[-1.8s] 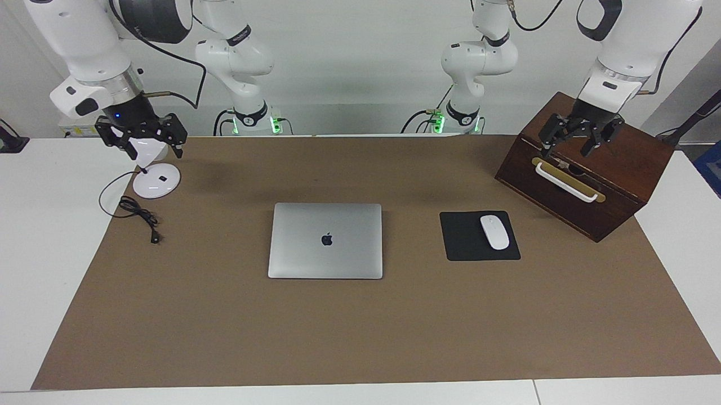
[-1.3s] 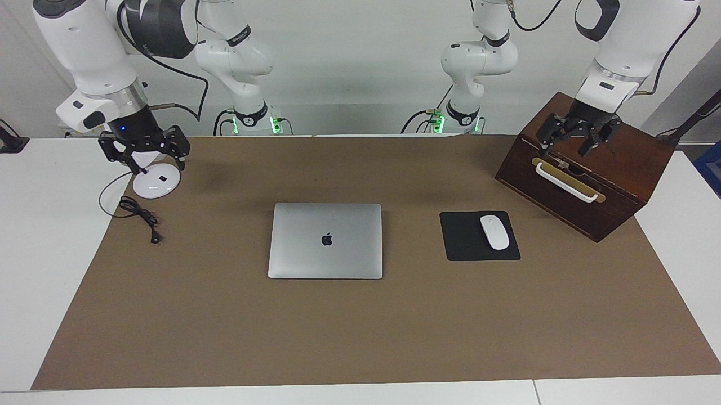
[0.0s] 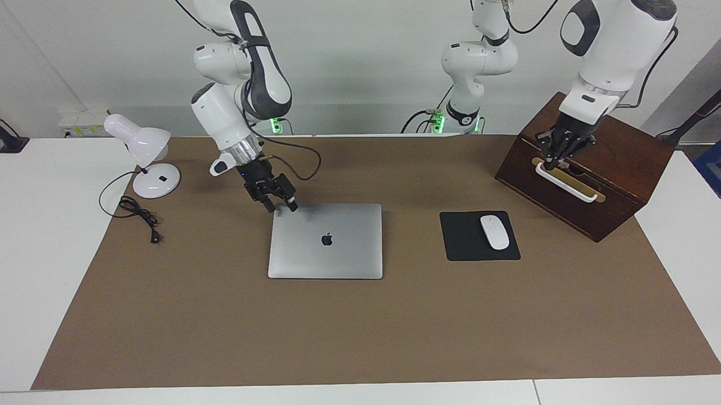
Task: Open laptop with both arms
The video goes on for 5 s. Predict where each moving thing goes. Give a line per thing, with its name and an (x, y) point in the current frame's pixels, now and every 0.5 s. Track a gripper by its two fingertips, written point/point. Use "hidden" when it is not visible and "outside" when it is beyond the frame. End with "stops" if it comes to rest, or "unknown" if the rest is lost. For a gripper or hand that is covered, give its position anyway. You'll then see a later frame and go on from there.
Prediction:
robot's left gripper: (549, 167)/(549, 167) (508, 181)/(509, 181) (471, 184)/(472, 184) (432, 191)/(433, 191) (400, 200)/(400, 200) (383, 202)/(384, 202) (377, 208)/(377, 208) (374, 214)/(375, 214) stops
robot's right gripper: (274, 211)/(294, 210) (277, 191)/(294, 192) (292, 181)/(303, 186) (300, 184)/(309, 190) (305, 191)/(315, 199) (304, 199)/(313, 207) (303, 200)/(313, 209) (301, 204)/(310, 213) (304, 209)/(313, 217) (311, 216)/(323, 221) (316, 226)/(330, 228)

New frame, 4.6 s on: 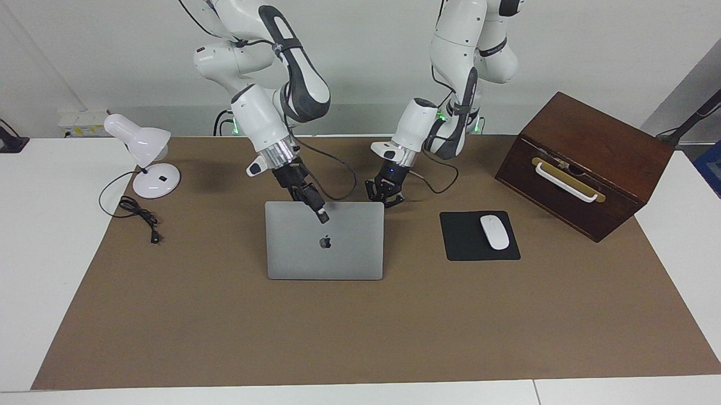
robot's left gripper: (373, 217)/(373, 217) (373, 217)/(373, 217) (373, 217)/(373, 217) (373, 217)/(373, 217) (373, 217)/(373, 217) (377, 220)/(377, 220) (386, 213)/(386, 214) (413, 200)/(414, 200) (463, 182)/(463, 182) (512, 161)/(522, 163) (530, 151)/(568, 153)
robot's right gripper: (312, 217)/(325, 222) (316, 228)/(330, 230) (311, 243)/(325, 243) (312, 251)/(326, 251) (350, 227)/(366, 225) (337, 218)/(365, 204) (258, 232)/(296, 221) (198, 186)/(238, 181) (163, 144)/(202, 146) (158, 149)/(197, 152) (151, 149)/(189, 153)

